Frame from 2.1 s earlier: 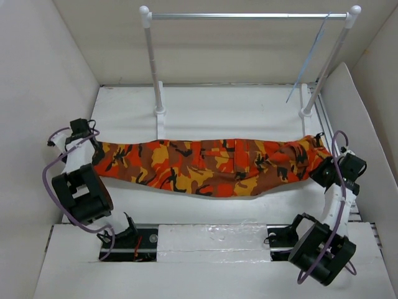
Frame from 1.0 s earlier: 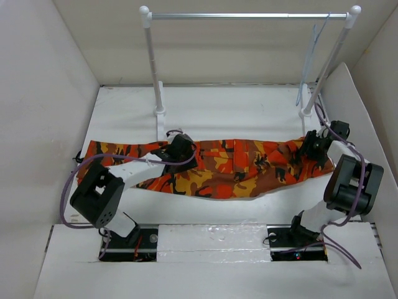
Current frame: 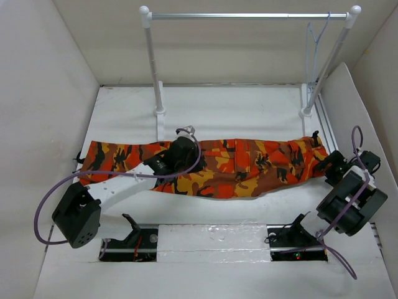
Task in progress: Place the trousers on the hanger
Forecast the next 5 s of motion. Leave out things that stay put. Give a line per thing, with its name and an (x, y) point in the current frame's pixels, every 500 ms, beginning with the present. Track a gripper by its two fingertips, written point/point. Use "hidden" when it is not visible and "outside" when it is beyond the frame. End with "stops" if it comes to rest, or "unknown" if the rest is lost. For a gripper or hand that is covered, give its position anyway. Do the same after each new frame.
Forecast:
orange camouflage trousers: (210, 167) (210, 167) (214, 167) (227, 168) (225, 166) (196, 169) (183, 171) stops
robot's left gripper: (205, 164)/(206, 164) (199, 176)/(201, 175) (204, 184)/(205, 184) (242, 195)/(243, 195) (221, 157)/(223, 157) (124, 127)/(126, 126) (124, 137)/(132, 131) (142, 173)/(150, 166) (138, 161)/(145, 154) (155, 155)/(161, 150) (213, 148)/(218, 148)
robot's right gripper: (315, 167)/(326, 179) (319, 167)/(319, 167) (313, 124)/(313, 124) (319, 99)/(319, 99) (273, 92)/(273, 92) (162, 119)/(163, 118) (167, 162)/(172, 156) (239, 170)/(239, 170) (245, 172)/(245, 172) (234, 153)/(234, 153) (232, 110)/(238, 105)

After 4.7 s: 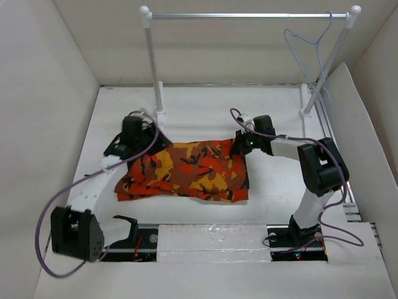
light blue wire hanger: (312, 58) (313, 60) (310, 61) (308, 57) (309, 56) (280, 107) (274, 120) (275, 130) (261, 151) (250, 169) (246, 174)
robot's left gripper: (167, 146)/(173, 142) (212, 163)/(213, 163) (222, 169)/(225, 169) (223, 167)/(230, 168) (245, 135)/(259, 137) (267, 117)/(283, 118) (264, 112)/(277, 111) (267, 115)/(271, 115) (252, 138)/(254, 138) (240, 161)/(242, 160) (237, 164)/(239, 163)
robot's right gripper: (230, 151)/(230, 151) (274, 68)/(274, 68) (304, 71)/(322, 67) (312, 74)/(312, 74) (318, 73)/(318, 73) (287, 122)/(287, 122) (279, 133)/(279, 133) (277, 143)/(277, 143) (266, 158)/(281, 149) (258, 166)/(260, 165) (240, 171)/(248, 166)

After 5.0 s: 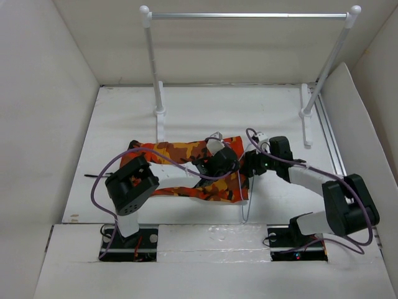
orange camouflage trousers: (183, 171) (189, 173) (208, 171) (215, 169) (222, 166) (224, 166) (225, 167) (236, 149) (233, 152) (233, 147) (234, 141)
light blue wire hanger: (246, 174) (245, 171) (227, 168) (225, 166) (226, 166) (222, 166) (223, 164) (237, 128) (233, 126) (232, 122) (232, 117)
robot's left gripper: (237, 164)/(239, 163) (235, 160)/(237, 160) (219, 157)/(220, 157) (209, 156)/(210, 155) (220, 157)/(222, 157) (216, 155)/(217, 155) (220, 153)/(222, 153) (235, 112)/(238, 111) (234, 107)/(236, 107) (233, 106)/(235, 106) (230, 104)/(233, 104)
robot's right gripper: (239, 171)/(248, 167) (245, 175)/(245, 175) (265, 167)/(265, 167) (275, 171)/(276, 171) (278, 160)/(278, 160) (280, 160)/(280, 160) (279, 161)/(282, 161) (265, 130)/(279, 123) (223, 133)/(233, 125) (223, 131)/(224, 131) (218, 129)/(218, 129)

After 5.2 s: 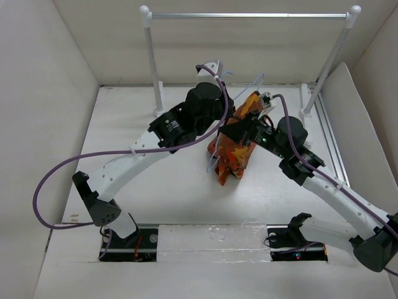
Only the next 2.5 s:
orange camouflage trousers: (234, 139) (234, 130) (261, 99) (286, 93) (292, 95) (291, 95)
light blue wire hanger: (233, 115) (243, 101) (273, 68) (299, 59) (307, 60) (308, 61)
robot's left gripper: (231, 101)/(234, 101) (219, 68)/(238, 66) (197, 104)/(222, 104) (178, 135)/(201, 133) (179, 136)/(204, 134) (181, 124)/(208, 121)
robot's right gripper: (220, 125)/(220, 125) (241, 104)/(241, 104) (273, 63)/(273, 63) (301, 57)/(301, 57) (307, 60)/(311, 63) (332, 44)/(347, 46)

